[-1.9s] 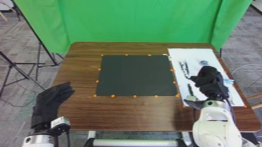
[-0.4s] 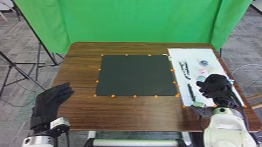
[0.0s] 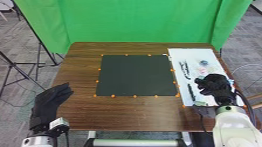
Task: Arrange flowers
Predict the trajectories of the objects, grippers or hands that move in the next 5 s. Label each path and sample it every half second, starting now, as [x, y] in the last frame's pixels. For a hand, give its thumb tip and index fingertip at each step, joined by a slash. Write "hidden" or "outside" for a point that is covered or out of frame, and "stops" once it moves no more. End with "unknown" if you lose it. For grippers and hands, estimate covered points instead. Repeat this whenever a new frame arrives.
short dark green sprig: [191, 92] [191, 92] [191, 92] [191, 92] [191, 92] [191, 92] [192, 92] [192, 89] [194, 85] hidden hidden
left hand: [61, 100]/[74, 91] [60, 100]/[72, 91] [61, 101]/[74, 92] [60, 100]/[73, 91] [60, 100]/[73, 91] [59, 100]/[72, 91] [59, 100]/[73, 91] [59, 100]/[73, 91] [57, 100]/[71, 91] [50, 100]/[64, 91] [54, 99]/[67, 90]
right hand: [195, 80]/[204, 78] [194, 78]/[202, 76] [184, 85]/[195, 78] [189, 95]/[199, 87] [189, 96]/[196, 88] [189, 96]/[194, 89] [188, 95]/[192, 88] [188, 92]/[192, 86] [185, 86]/[190, 80] [165, 76]/[169, 69] [131, 77]/[135, 71]

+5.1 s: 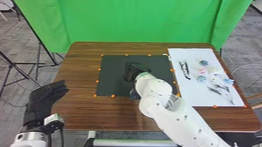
short dark green sprig: hidden [114, 85] [114, 86] [113, 87] [111, 88] stops
left hand: [56, 98]/[69, 89] [64, 95]/[77, 86] [64, 95]/[77, 85] [63, 94]/[76, 85] [53, 100]/[67, 90] [46, 109]/[60, 99] [49, 111]/[62, 101] [54, 108]/[67, 99] [58, 107]/[71, 97] stops
right hand: [124, 78]/[127, 71] [113, 87]/[114, 80] [113, 88]/[114, 81] [113, 89]/[115, 81] [109, 82]/[115, 72] [149, 67]/[159, 58] [189, 69]/[201, 61] [210, 83]/[222, 76] [227, 95]/[238, 89] [225, 95]/[234, 90] [224, 95]/[230, 89]

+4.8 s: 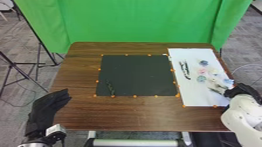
branched leafy green sprig: [221, 92] [221, 90] [213, 73] [181, 70] [146, 68] [129, 70] [126, 77] [126, 82] [126, 87] stops
left hand: [59, 107]/[72, 97] [58, 107]/[72, 97] [57, 107]/[70, 97] [56, 107]/[69, 97] [55, 106]/[69, 96] [57, 102]/[71, 92] [59, 101]/[72, 91] [59, 101]/[72, 91] [59, 101]/[72, 91] [58, 104]/[71, 94] [58, 105]/[71, 95]
right hand: [224, 95]/[231, 90] [223, 95]/[228, 89] [215, 77]/[220, 71] [186, 75]/[190, 69] [151, 71]/[155, 64] [132, 72]/[136, 65] [128, 78]/[131, 71] [129, 82]/[131, 74] [129, 86]/[131, 78] [124, 81]/[129, 71] [149, 69]/[155, 60]

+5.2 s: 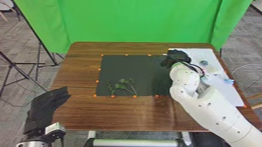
forked dark green sprig: hidden hidden [185, 70] [185, 70] [186, 70] [183, 66] [174, 57] [160, 63] [154, 78] [153, 81] [151, 83]
right hand: [160, 64]/[168, 55] [177, 68]/[182, 61] [178, 71]/[182, 64] [180, 71]/[183, 64] [182, 71]/[184, 64] [178, 67]/[181, 60] [171, 57]/[173, 50] [157, 64]/[160, 57] [151, 78]/[154, 71] stops

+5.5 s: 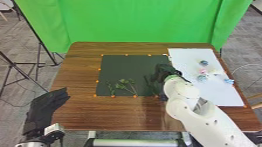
right hand: [151, 79]/[156, 69] [184, 60]/[194, 53] [197, 71]/[207, 64] [199, 77]/[208, 70] [196, 79]/[204, 72] [195, 80]/[202, 73] [198, 79]/[204, 73] [201, 74]/[205, 68] [186, 64]/[190, 58] [147, 63]/[149, 56] [106, 70]/[106, 61]

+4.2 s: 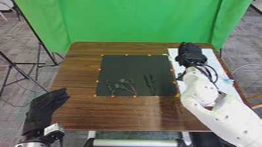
round light blue flower: hidden hidden hidden hidden [107, 85] [107, 85] [107, 85] [105, 85] [101, 89] [105, 90] [105, 90]
left hand: [56, 107]/[70, 97] [55, 107]/[69, 97] [58, 103]/[72, 93] [61, 97]/[74, 87] [61, 95]/[74, 86] [61, 95]/[74, 86] [61, 95]/[75, 85] [61, 95]/[75, 85] [61, 95]/[75, 86] [61, 96]/[74, 86] [57, 100]/[70, 90]
right hand: [176, 59]/[180, 53] [127, 65]/[128, 57] [102, 75]/[102, 66] [101, 83]/[101, 74] [103, 85]/[102, 76] [103, 84]/[103, 75] [103, 84]/[103, 75] [101, 83]/[102, 74] [99, 82]/[103, 73] [99, 82]/[102, 71] [99, 79]/[103, 68]

